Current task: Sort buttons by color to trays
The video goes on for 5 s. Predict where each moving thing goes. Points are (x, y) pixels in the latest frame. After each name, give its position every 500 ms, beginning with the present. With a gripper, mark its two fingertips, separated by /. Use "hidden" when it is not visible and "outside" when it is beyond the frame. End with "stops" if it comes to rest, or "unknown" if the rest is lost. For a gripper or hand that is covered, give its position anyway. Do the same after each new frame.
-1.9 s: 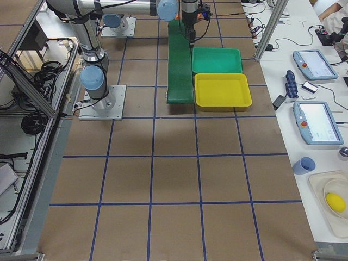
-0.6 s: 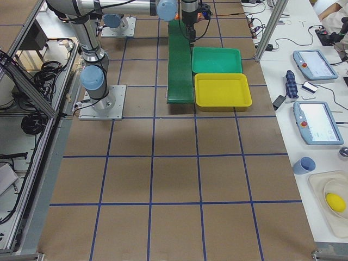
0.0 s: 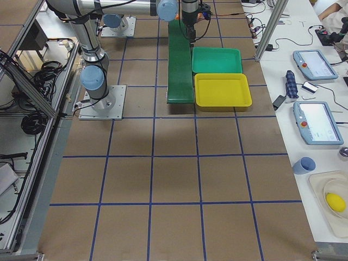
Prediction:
robot's left gripper: outside outside outside outside (198, 1)/(195, 7) (198, 7)/(195, 13) (198, 12)/(195, 17) (197, 14)/(194, 18) (197, 15)/(194, 20) (197, 15)/(194, 19) (197, 5)/(196, 10)

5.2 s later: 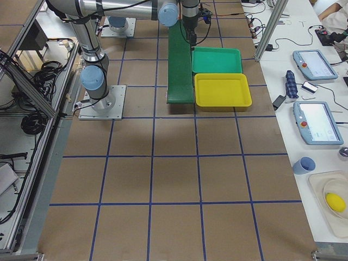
orange cylinder with white print: hidden hidden hidden (179, 22) (179, 23) (179, 24) (179, 26) (179, 27) (179, 28) (180, 30) (180, 31)
robot's left gripper: (194, 4)/(195, 9) (184, 12)/(185, 17) (179, 16)/(180, 21) (178, 18)/(180, 24) (182, 14)/(183, 19) (187, 1)/(190, 5) (184, 1)/(188, 5) (177, 7)/(181, 12) (174, 10)/(178, 16) (173, 11)/(177, 18) (173, 12)/(177, 18)
robot's right gripper: (188, 40)/(192, 50) (189, 40)/(193, 50) (192, 38)/(196, 48) (195, 37)/(199, 47) (196, 36)/(200, 46) (197, 37)/(201, 47) (198, 38)/(202, 48) (201, 39)/(205, 49) stops

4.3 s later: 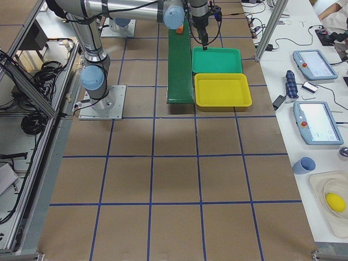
orange cylinder with white print: (179, 29) (180, 30) (180, 32) (180, 33) (180, 34) (180, 36) (180, 37) (180, 39) (180, 40) (180, 42) (180, 43)
robot's left gripper: (173, 11)/(177, 17) (173, 12)/(177, 18) (172, 13)/(177, 19) (173, 13)/(177, 19) (180, 5)/(183, 10) (187, 6)/(188, 12) (184, 13)/(183, 19) (180, 16)/(180, 22) (181, 15)/(181, 21) (187, 6)/(187, 12) outside/(189, 4)

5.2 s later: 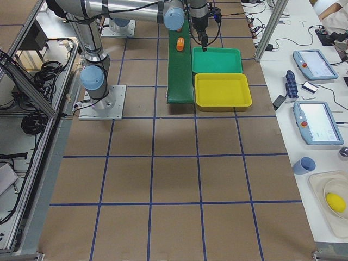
orange cylinder with white print: (180, 44) (180, 46) (180, 47) (180, 49) (180, 51) (180, 52) (180, 54) (181, 55) (181, 57) (181, 58) (181, 60)
plain orange cylinder: (179, 26) (179, 28) (178, 29) (178, 30) (178, 31) (178, 32) (179, 34) (179, 35) (179, 36) stops
robot's left gripper: outside/(190, 2) (200, 1)/(195, 6) (202, 7)/(197, 11) (202, 10)/(198, 13) (203, 10)/(201, 11) (201, 4)/(200, 5) (190, 5)/(190, 7) (183, 11)/(183, 13) (180, 15)/(180, 17) (179, 17)/(179, 19) (179, 14)/(179, 20)

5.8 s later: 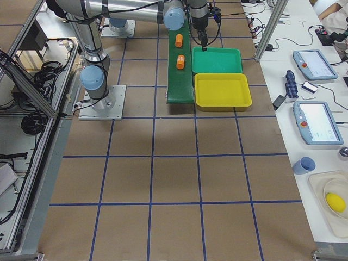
orange cylinder with white print: (181, 62) (181, 64) (181, 65) (181, 67) (181, 69) (181, 71) (181, 73) (181, 74) (181, 76) (181, 78) (181, 80)
plain orange cylinder: (179, 41) (179, 42) (179, 44) (179, 46) (179, 47) (179, 49) (179, 50) (179, 51) (179, 53) (179, 54) (179, 56)
yellow push button: hidden hidden hidden (179, 29) (179, 30) (179, 31) (179, 32) (179, 34) (179, 35) (179, 36) (179, 38)
robot's left gripper: outside/(189, 3) outside/(195, 4) (193, 1)/(198, 7) (194, 3)/(199, 8) (192, 6)/(198, 11) (192, 6)/(197, 10) (191, 7)/(197, 12) (191, 6)/(198, 10) (190, 8)/(196, 11) (189, 8)/(195, 12) (192, 10)/(194, 11)

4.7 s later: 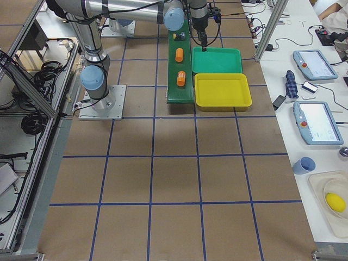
orange cylinder with white print: (181, 79) (181, 81) (181, 83) (181, 85) (182, 87) (182, 89) (182, 91) (182, 93) (182, 95) (181, 106) (180, 117)
plain orange cylinder: (179, 55) (179, 57) (179, 59) (179, 60) (179, 62) (179, 63) (179, 65) (179, 67) (179, 69) (180, 70) (180, 72)
yellow push button: (179, 36) (179, 38) (179, 40) (179, 41) (179, 42) (179, 44) (179, 45) (179, 47) (179, 48) (179, 50) (179, 52)
robot's left gripper: (189, 9)/(195, 12) (194, 7)/(196, 9) (197, 3)/(199, 5) (191, 9)/(191, 11) (185, 18)/(185, 20) (182, 21)/(181, 23) (178, 22)/(178, 24) (181, 10)/(180, 16) outside/(187, 1) (184, 2)/(190, 7) (184, 9)/(191, 14)
robot's right gripper: (201, 40)/(204, 51) (201, 40)/(205, 51) (201, 40)/(205, 51) (201, 41)/(205, 51) (201, 40)/(205, 50) (198, 41)/(202, 51) (194, 36)/(195, 46) (190, 34)/(191, 44) (186, 39)/(187, 48) (184, 44)/(185, 52) (184, 45)/(185, 53)

